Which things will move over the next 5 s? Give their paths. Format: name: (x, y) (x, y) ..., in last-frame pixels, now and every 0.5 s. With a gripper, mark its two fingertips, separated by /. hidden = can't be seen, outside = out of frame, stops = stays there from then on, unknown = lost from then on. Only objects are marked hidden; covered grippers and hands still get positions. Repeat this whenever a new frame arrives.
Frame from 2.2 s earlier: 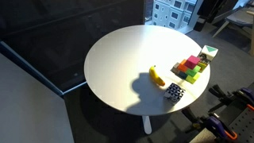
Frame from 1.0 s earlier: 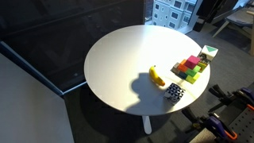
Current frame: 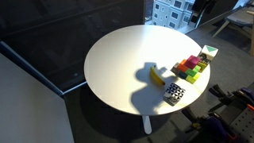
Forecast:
gripper: (207, 14)/(194, 22) (212, 18)/(200, 25) (206, 25)/(197, 32) (202, 30)/(194, 38) (202, 31)/(194, 38) (206, 36)/(198, 43) (207, 42)/(200, 49) (202, 47)/(196, 55) (198, 53)/(192, 61) (197, 55)/(191, 62) (196, 55)/(190, 62)

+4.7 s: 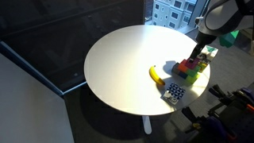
pink block: (192, 63) (192, 63) (192, 63) (191, 63) (191, 63) (190, 64) (187, 68) (185, 74) (185, 79) (184, 83) (183, 86)
gripper: (197, 55)/(191, 62) (196, 55)/(190, 62) (196, 55)/(190, 63) (193, 59)/(189, 64) (193, 59)/(189, 64) (191, 59)/(188, 64) (187, 63)/(185, 68) (187, 69)/(185, 75) (186, 74)/(184, 80) (185, 78)/(183, 84) (184, 80)/(181, 87)

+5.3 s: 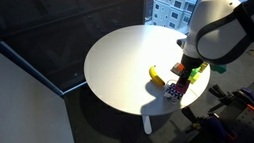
gripper: (183, 81)/(180, 87) (182, 81)/(179, 88) (181, 83)/(178, 90) (181, 83)/(178, 90) (182, 82)/(177, 91) (182, 81)/(177, 92) (184, 74)/(179, 85) (188, 62)/(182, 71) (193, 51)/(184, 59) (197, 45)/(186, 53) (197, 44)/(187, 52)

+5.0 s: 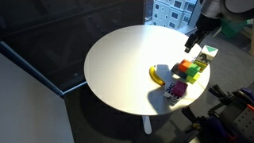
gripper: (197, 44)/(187, 52) (197, 44)/(186, 52) (191, 42)/(180, 49) (189, 45)/(178, 50) (187, 49)/(177, 55) (188, 53)/(178, 59) (188, 54)/(179, 60) (187, 56)/(178, 62) (188, 58)/(179, 64) (188, 59)/(179, 65) (186, 62)/(180, 65)

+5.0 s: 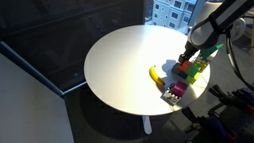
orange block: (185, 66) (185, 66) (184, 63) (185, 59) (187, 55) (190, 50) (195, 45) (201, 41) (208, 39) (214, 39) (215, 41)
gripper: (186, 62)/(180, 65) (186, 61)/(180, 65) (185, 59)/(180, 63) (184, 55)/(179, 59) (185, 51)/(180, 55) (189, 46)/(184, 50) (195, 40)/(189, 44) (202, 37)/(195, 40) (210, 35)/(203, 38) (216, 34)/(209, 37) (217, 37)/(210, 40)

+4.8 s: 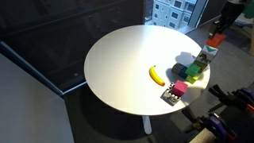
orange block: (216, 40) (214, 42) (212, 44) (212, 45) stops
gripper: (218, 36)/(210, 39) (216, 38)/(208, 41) (214, 39)/(206, 42) (213, 41)/(206, 44) (213, 42)/(206, 45) (216, 40)/(205, 45) (215, 38)/(204, 43) (213, 32)/(202, 38) (210, 36)/(200, 42) (209, 45)/(200, 51) (209, 52)/(200, 59)

